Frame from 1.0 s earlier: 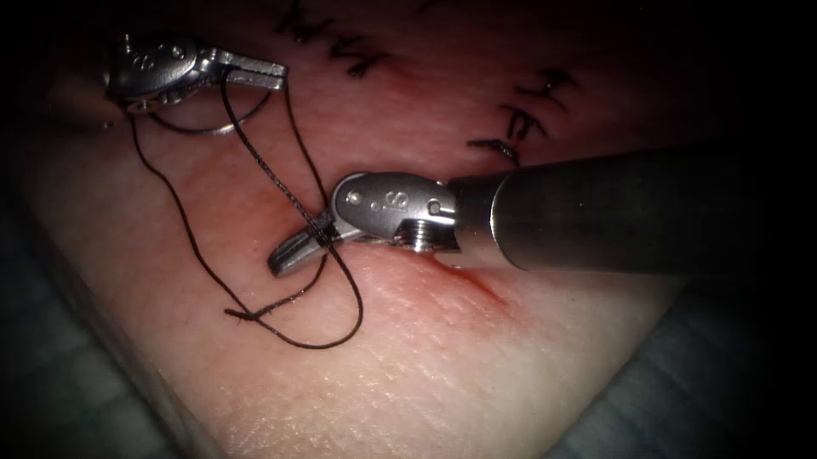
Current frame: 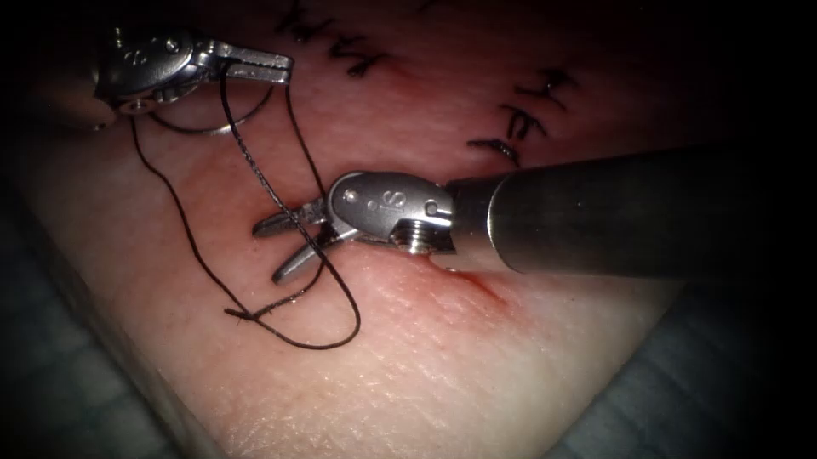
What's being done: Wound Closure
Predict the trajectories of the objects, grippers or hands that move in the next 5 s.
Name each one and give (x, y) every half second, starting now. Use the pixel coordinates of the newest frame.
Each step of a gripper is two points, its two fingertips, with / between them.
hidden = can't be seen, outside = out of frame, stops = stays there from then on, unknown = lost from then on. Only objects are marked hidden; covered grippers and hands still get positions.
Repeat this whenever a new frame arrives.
black suture thread: (260, 227) (255, 237) (253, 249) (254, 247) (256, 246) (257, 245) (257, 246) (256, 248) (252, 249) stops
left gripper: (292, 62)/(288, 79) (308, 121)/(305, 139) (311, 199)/(309, 217) (307, 201)/(305, 218) (303, 203)/(300, 220) (299, 198)/(296, 214) (295, 182)/(293, 198) (293, 171)/(291, 187) (292, 182)/(290, 198) (286, 198)/(283, 214) (286, 202)/(282, 217)
right gripper: (253, 232)/(274, 280) (246, 207)/(259, 269) (234, 180)/(241, 240) (232, 150)/(237, 199) (231, 121)/(233, 157) (238, 122)/(242, 151) (257, 168)/(268, 197) (264, 214)/(285, 246) (229, 255)/(267, 298) (233, 272)/(272, 315) (240, 288)/(276, 325)

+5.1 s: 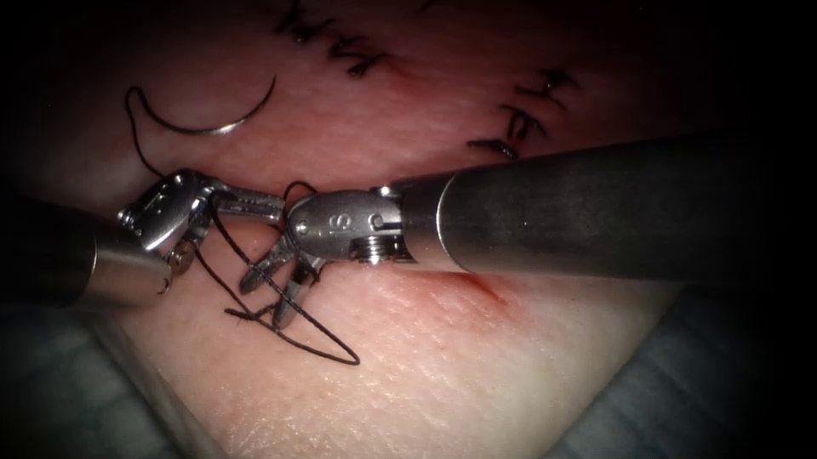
black suture thread: (249, 250) (249, 252) (249, 251) (247, 251) (241, 264) (236, 280) (234, 296) (237, 299) (239, 297) (240, 290) (241, 288)
left gripper: (286, 203)/(282, 218) (285, 200)/(281, 216) (269, 211)/(265, 227) (247, 235)/(243, 250) (241, 270)/(236, 287) (232, 315)/(226, 333) (220, 368)/(212, 387) (201, 416)/(193, 435) (190, 445)/(181, 457) outside outside
right gripper: (241, 291)/(277, 328) (245, 313)/(264, 330) (269, 301)/(278, 309) (299, 269)/(308, 281) (313, 246)/(321, 256) (322, 214)/(330, 223) (326, 198)/(334, 207) (331, 180)/(338, 190) (329, 164)/(336, 175) (332, 143)/(336, 154) (333, 140)/(337, 151)

